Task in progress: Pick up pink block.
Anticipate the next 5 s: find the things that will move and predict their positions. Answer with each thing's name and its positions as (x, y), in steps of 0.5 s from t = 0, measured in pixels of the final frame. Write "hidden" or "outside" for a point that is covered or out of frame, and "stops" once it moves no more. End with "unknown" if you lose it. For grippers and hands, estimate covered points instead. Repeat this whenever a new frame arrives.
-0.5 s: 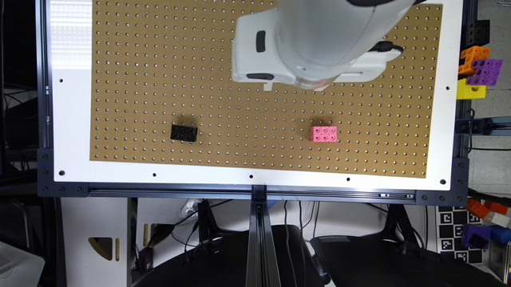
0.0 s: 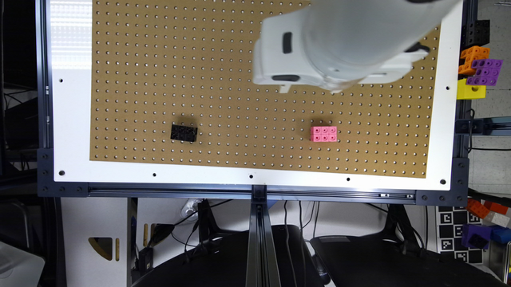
gripper: (307, 87) (341, 129) (350, 130) (344, 133) (338, 134) (333, 136) (326, 134) stops

